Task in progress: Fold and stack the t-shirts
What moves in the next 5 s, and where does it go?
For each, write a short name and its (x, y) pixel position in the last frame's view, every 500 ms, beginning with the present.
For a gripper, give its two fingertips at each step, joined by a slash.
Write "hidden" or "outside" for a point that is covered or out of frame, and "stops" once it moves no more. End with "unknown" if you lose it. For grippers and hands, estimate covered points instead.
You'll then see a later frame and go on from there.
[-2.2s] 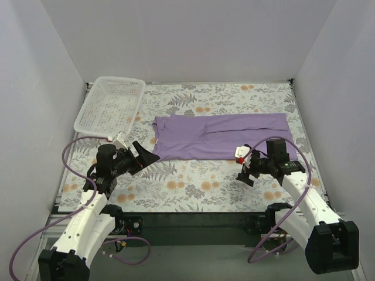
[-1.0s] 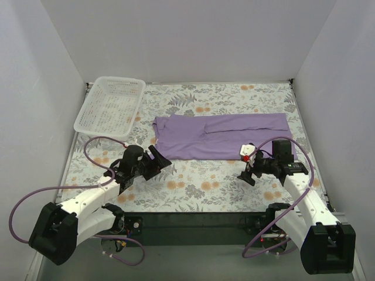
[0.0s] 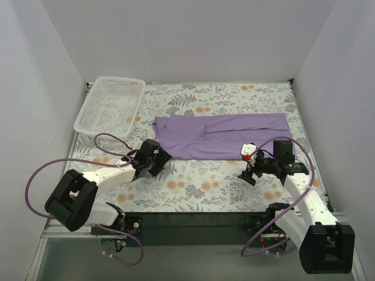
robot's left gripper: (166, 165)/(167, 152) (159, 160)/(159, 149) (151, 158)/(152, 152) (151, 157)/(152, 152) (150, 163)/(154, 147) (156, 167)/(159, 151) (157, 162)/(159, 153) (156, 159)/(156, 158) (153, 158)/(153, 158) (154, 162)/(156, 151) (155, 164)/(158, 150)

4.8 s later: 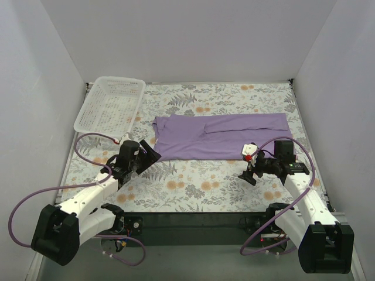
purple t-shirt: (224, 138) (224, 138) (224, 138) (224, 138) (224, 138) (224, 138) (230, 133) (243, 126) stops
robot's right gripper: (238, 175)/(244, 156) (238, 176)/(243, 158) (215, 137)/(218, 125) (197, 115)/(205, 109) (197, 118)/(202, 115) (199, 118)/(199, 118) (208, 112)/(208, 112) (233, 101)/(236, 101) (238, 104)/(252, 96) (242, 145)/(252, 130) (236, 164)/(242, 147)

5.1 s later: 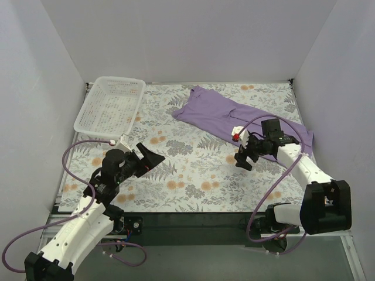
purple t-shirt: (243, 126) (243, 126) (243, 126) (243, 126) (237, 133) (231, 140) (225, 145) (223, 143) (220, 140) stops
robot's left gripper: (159, 166)/(161, 151) (155, 167)/(157, 151) (153, 169)/(155, 153) (153, 169)/(155, 153) (155, 168)/(157, 153) (159, 165)/(162, 149) (170, 134)/(173, 124) (173, 121)/(173, 121) (168, 105)/(168, 104) (171, 104)/(174, 95) (153, 137)/(155, 127)
robot's right gripper: (235, 165)/(241, 147) (230, 154)/(236, 137) (230, 147)/(234, 137) (232, 140)/(233, 139) (217, 152)/(217, 152) (206, 163)/(208, 147) (242, 154)/(251, 142) (244, 154)/(254, 143) (244, 155)/(253, 144) (229, 182)/(231, 165) (230, 187)/(231, 176)

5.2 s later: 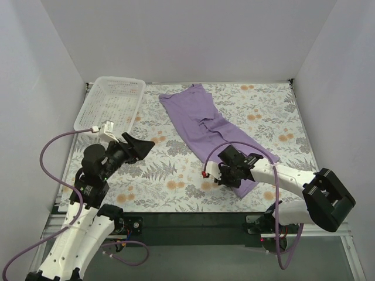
purple t-shirt: (219, 139) (214, 149) (214, 149) (214, 149) (214, 149) (214, 149) (214, 149) (212, 147) (210, 144) (207, 132) (205, 128)
robot's left gripper: (150, 147)/(151, 137) (153, 155)/(154, 146) (174, 169)/(178, 161) (207, 211)/(216, 216) (226, 208)/(235, 214) (228, 208)/(231, 211) (228, 209)/(228, 209) (227, 209)/(227, 209) (227, 202)/(227, 202) (212, 162)/(212, 162) (198, 141)/(198, 141)
robot's right gripper: (227, 186)/(228, 184) (210, 199)/(208, 191) (243, 168)/(247, 147) (257, 183)/(259, 162) (259, 184)/(261, 164) (260, 185)/(262, 166) (261, 194)/(259, 174) (261, 194)/(259, 186) (259, 184)/(259, 184) (240, 137)/(240, 137) (227, 126)/(227, 126)

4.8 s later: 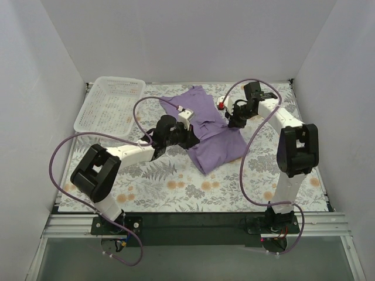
purple t-shirt: (205, 129) (205, 127) (205, 127) (205, 126) (205, 126) (205, 126) (205, 127) (205, 137) (206, 151) stops
robot's left gripper: (202, 143)/(202, 143) (196, 140)/(196, 140) (192, 135)/(192, 135) (191, 134)/(191, 134) (180, 123)/(190, 117) (189, 173)/(196, 162) (200, 163)/(201, 158) (197, 173)/(197, 173) (184, 184)/(189, 170) (172, 176)/(177, 161) (171, 178)/(176, 163)
robot's right gripper: (229, 125)/(229, 125) (224, 122)/(224, 122) (220, 120)/(220, 120) (220, 119)/(220, 119) (221, 113)/(230, 104) (238, 144)/(246, 140) (239, 144)/(246, 143) (245, 159)/(245, 159) (249, 149)/(255, 145) (223, 117)/(229, 118) (219, 116)/(224, 117)

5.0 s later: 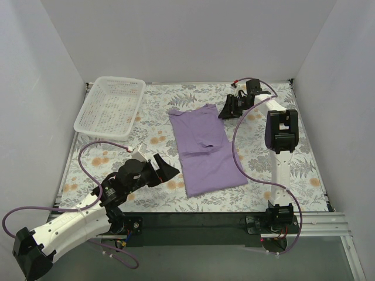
robot's left gripper: (171, 178)/(176, 163) (171, 178)/(176, 163) (171, 178)/(175, 163) (170, 178)/(175, 163) (170, 178)/(174, 163) (170, 178)/(174, 163) (169, 178)/(173, 163) (169, 178)/(173, 163) (169, 178)/(173, 163) (169, 178)/(173, 163) (179, 178)/(191, 171)
robot's right gripper: (219, 116)/(224, 117) (221, 114)/(227, 115) (221, 115)/(225, 115) (221, 117)/(223, 117) (222, 118)/(222, 118) (223, 120)/(223, 120) (224, 118)/(224, 118) (221, 114)/(221, 114) (213, 117)/(213, 117) (193, 130)/(197, 127) (223, 148)/(225, 129)

